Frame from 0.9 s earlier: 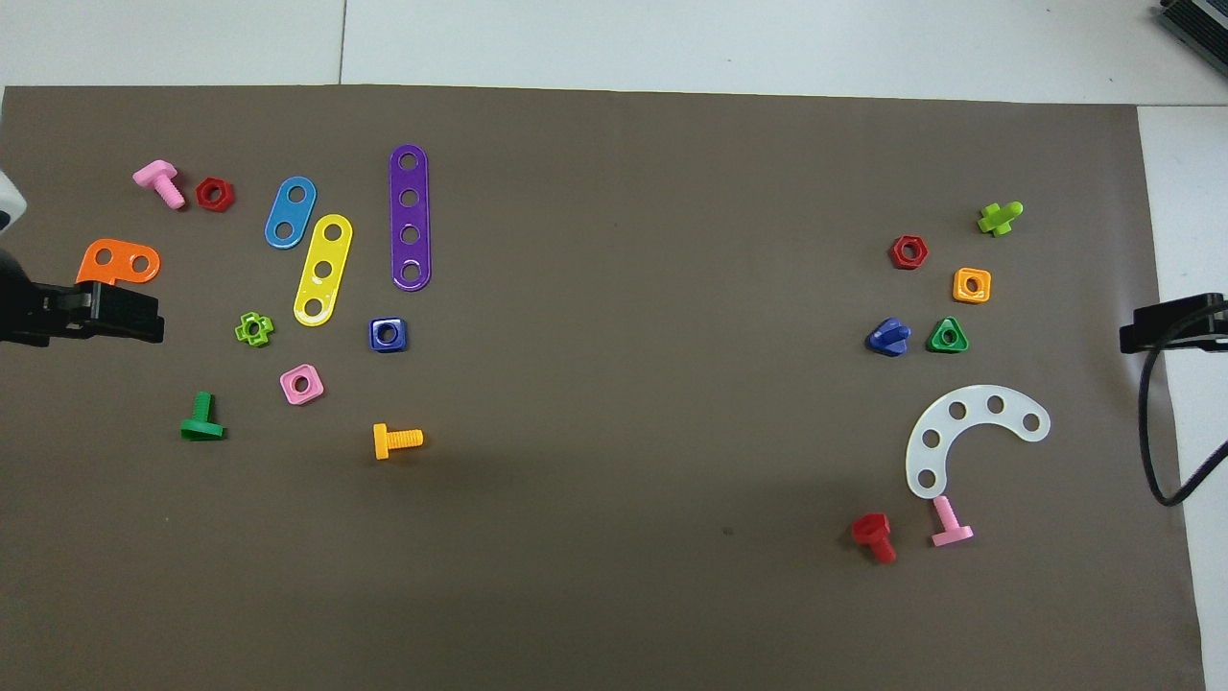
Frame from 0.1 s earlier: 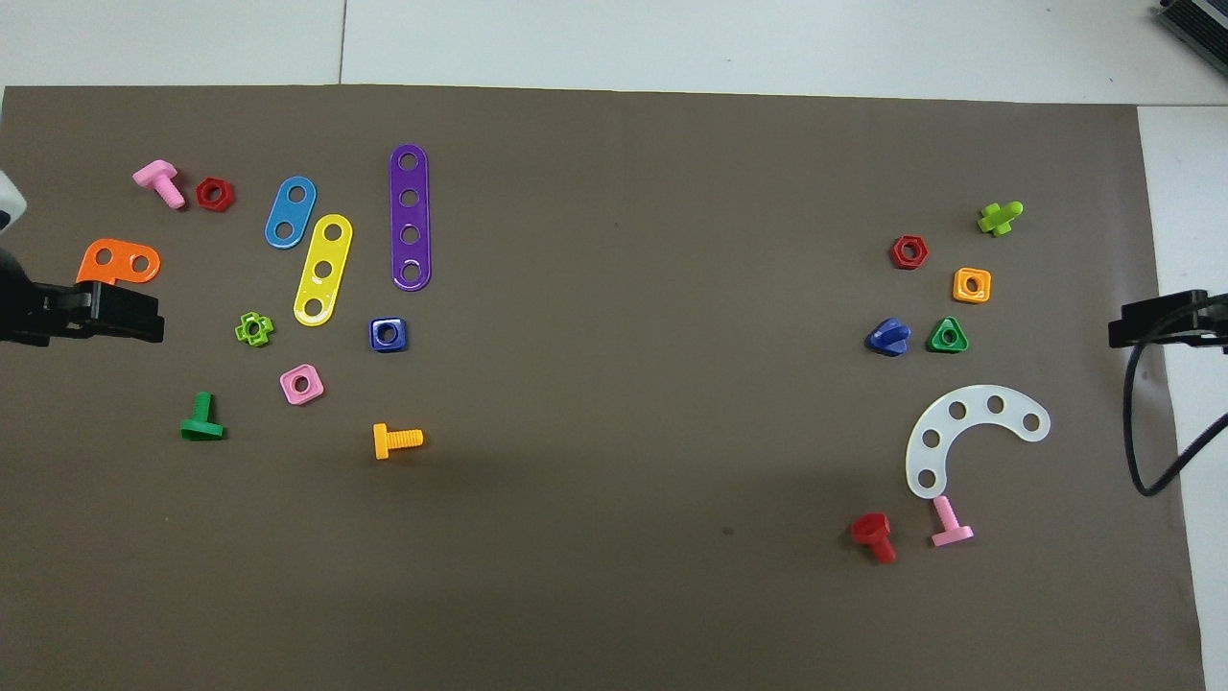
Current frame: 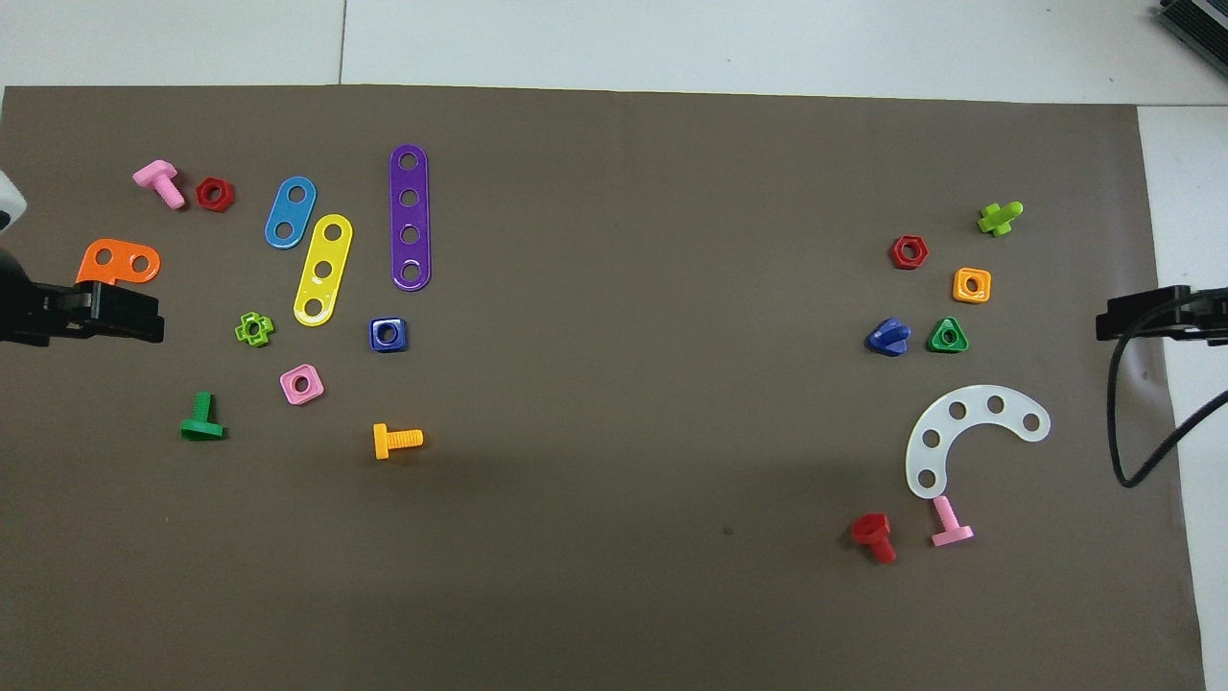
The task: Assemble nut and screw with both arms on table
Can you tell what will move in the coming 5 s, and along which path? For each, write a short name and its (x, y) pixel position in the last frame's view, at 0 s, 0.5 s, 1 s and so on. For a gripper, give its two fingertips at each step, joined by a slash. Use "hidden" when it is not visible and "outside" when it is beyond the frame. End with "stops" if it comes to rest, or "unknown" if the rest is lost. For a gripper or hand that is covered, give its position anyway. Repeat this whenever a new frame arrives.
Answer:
blue screw: (888, 338) (888, 338) (888, 338) (888, 338) (888, 336) (885, 327) (788, 296) hidden hidden hidden (574, 317)
blue square nut: (388, 334) (388, 334) (388, 334) (388, 334) (388, 334) (388, 334) (388, 334) (388, 334) (388, 334) (385, 328) (432, 316)
robot's left gripper: (150, 327)/(41, 332) (150, 327)/(41, 332) (179, 326)/(76, 330) (286, 312)/(204, 321) (358, 300)/(289, 311) (387, 306)/(325, 317) (414, 314)/(360, 322) (409, 319)/(360, 326) (403, 326)/(364, 332) (400, 326)/(367, 331) (431, 301)/(397, 307)
robot's right gripper: (1211, 331)/(1105, 326) (1067, 307)/(980, 315) (958, 303)/(892, 323) (919, 320)/(884, 332) (911, 331)/(888, 339) (899, 328)/(886, 333) (804, 296)/(790, 299) (661, 309)/(646, 311) (590, 319)/(576, 320) (597, 317)/(562, 318) (657, 287)/(584, 282)

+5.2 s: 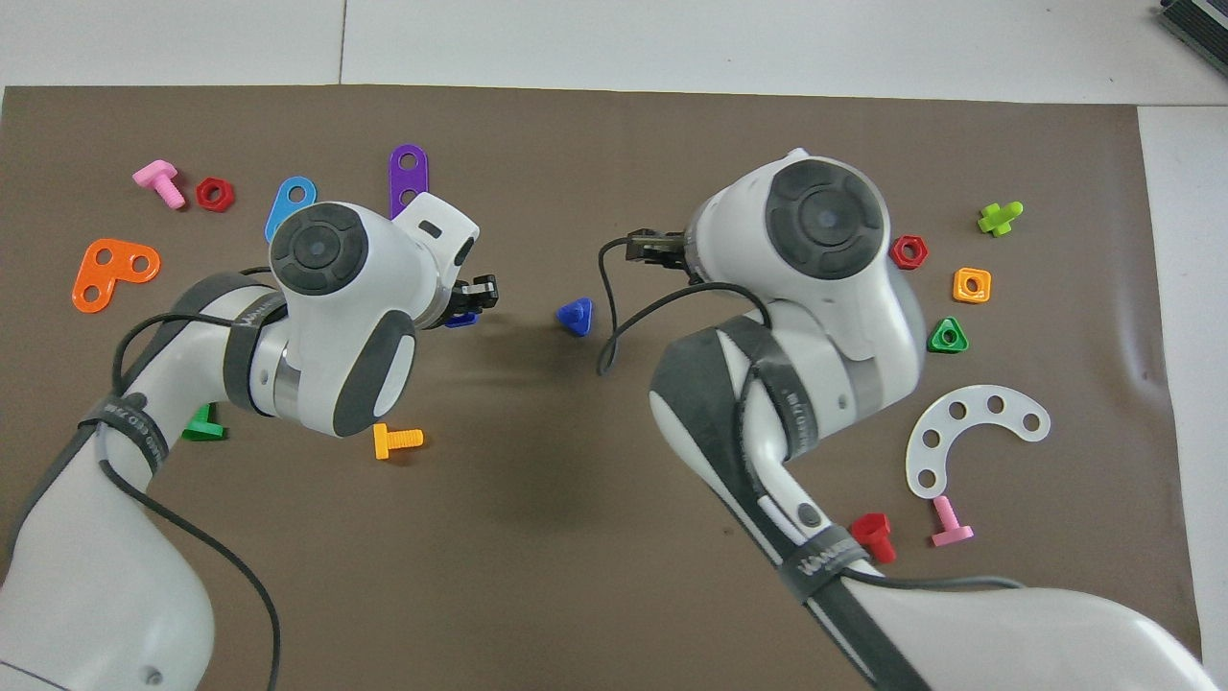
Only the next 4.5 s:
blue square nut: (459, 311) (560, 303) hidden hidden (573, 324) stops
robot's left gripper: (475, 300)/(442, 307) (571, 288)/(537, 297) (584, 298)/(550, 306) (591, 307)/(559, 315) (589, 317)/(557, 325) (596, 317)/(550, 329) (589, 300)/(520, 318) (441, 260)/(358, 274) (251, 312)/(166, 305) (147, 317)/(51, 309)
robot's right gripper: (736, 260)/(658, 251) (991, 245)/(901, 231) (1200, 303)/(1095, 284) outside/(1123, 344) outside/(1135, 348) outside/(1138, 348) outside/(1129, 350) (1215, 353)/(1105, 347) stops

